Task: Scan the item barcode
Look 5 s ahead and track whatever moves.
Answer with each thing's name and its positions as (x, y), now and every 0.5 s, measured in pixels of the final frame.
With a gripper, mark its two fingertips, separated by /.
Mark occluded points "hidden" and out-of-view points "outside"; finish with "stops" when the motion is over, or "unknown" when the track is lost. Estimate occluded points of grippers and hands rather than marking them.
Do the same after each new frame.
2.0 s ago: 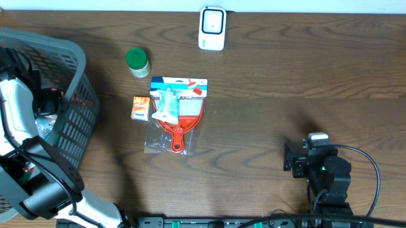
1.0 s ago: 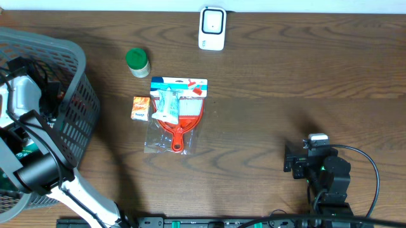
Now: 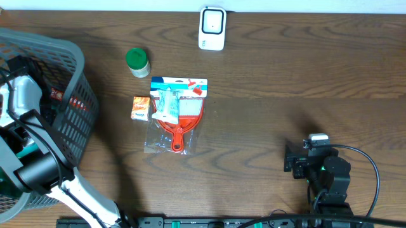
green and white 3M packet: (27, 149) (26, 149) (26, 149) (26, 149) hidden hidden (10, 54) (54, 52) (107, 62) (141, 86) (157, 105)
robot's left gripper: (11, 129)/(45, 130) (23, 130)/(45, 129) (45, 127)/(48, 127) (48, 126)/(49, 126) (24, 96)/(25, 96) outside (2, 42)/(4, 41) (48, 51)/(50, 52) (92, 56)/(93, 57) (140, 60)/(140, 60) (162, 85)/(163, 86)

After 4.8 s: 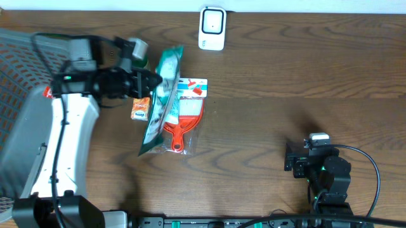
green and white 3M packet: (162, 100) (163, 106) (179, 104) (191, 103) (203, 95) (199, 93) (188, 97) (176, 107) (169, 113) stops
robot's left gripper: (162, 78)/(163, 78) (170, 81)/(171, 82) (185, 83)/(186, 84) (199, 87)/(199, 87) (204, 78)/(204, 78) (197, 70)/(198, 70) (192, 69)/(192, 69) (165, 85)/(166, 84) (145, 86)/(165, 82) (91, 7)/(134, 13) outside/(16, 53)

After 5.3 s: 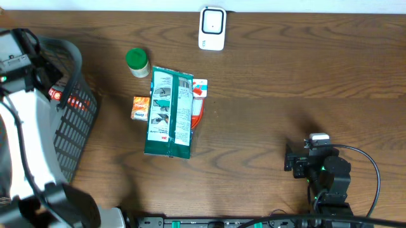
robot's left gripper: (23, 92)/(47, 71) (45, 100)/(63, 78) (44, 100)/(64, 77) (44, 97)/(63, 74) (59, 108)/(77, 87) (66, 113)/(83, 92) (69, 109)/(80, 93) (72, 105)/(77, 97) (73, 103)/(76, 99) (59, 87)/(62, 83) (51, 99)/(65, 79)

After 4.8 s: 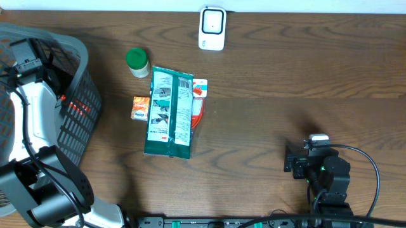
red Nescafe sachet: (71, 103) (71, 103) (71, 104) (71, 105) (69, 107) (68, 107) (67, 105) (46, 84) (10, 50) (73, 62) (160, 85)
robot's left gripper: (52, 95)/(64, 78) (58, 105)/(71, 87) (63, 109)/(75, 93) (66, 112)/(78, 96) (70, 111)/(77, 101) (73, 107)/(74, 106) (73, 107)/(74, 106) (52, 85)/(53, 84) (23, 56)/(24, 55) (63, 28)/(64, 27) (156, 48)/(158, 48)

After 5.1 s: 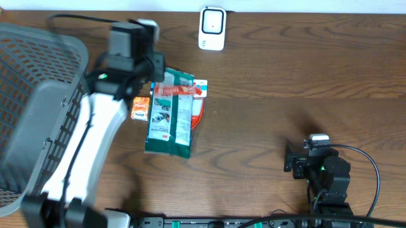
red Nescafe sachet: (178, 90) (189, 86) (193, 85) stops
robot's left gripper: (159, 58)/(160, 58) (156, 86)/(157, 86) (136, 51)/(155, 53) (123, 72)/(135, 74) (107, 82)/(109, 82) (103, 79)/(106, 79) (111, 78)/(115, 78) (120, 56)/(150, 63) (96, 88)/(130, 90) (41, 141)/(83, 132) (42, 142)/(83, 132)
robot's right gripper: (287, 147)/(319, 145) (287, 147)/(319, 145) (287, 146)/(319, 144) (288, 145)/(319, 143) (288, 145)/(319, 143) (288, 145)/(319, 143) (288, 144)/(320, 142) (284, 138)/(316, 134) (283, 134)/(315, 126) (281, 133)/(313, 122) (274, 140)/(303, 128)

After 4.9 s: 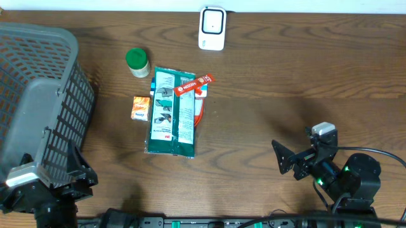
robot's left gripper: (40, 141)/(82, 131) (45, 145)/(86, 135) (50, 150)/(90, 140) (51, 151)/(91, 141) (55, 150)/(94, 141) (55, 150)/(94, 141) (56, 151)/(95, 142) (57, 154)/(96, 146) stops
robot's right gripper: (274, 141)/(303, 129) (267, 130)/(292, 127) (240, 99)/(266, 96) (227, 93)/(250, 78) (214, 70)/(232, 45) (207, 98)/(215, 70) (207, 100)/(211, 76) (195, 93)/(198, 73) (195, 95)/(197, 81) (195, 89)/(195, 84) (195, 87)/(195, 85)

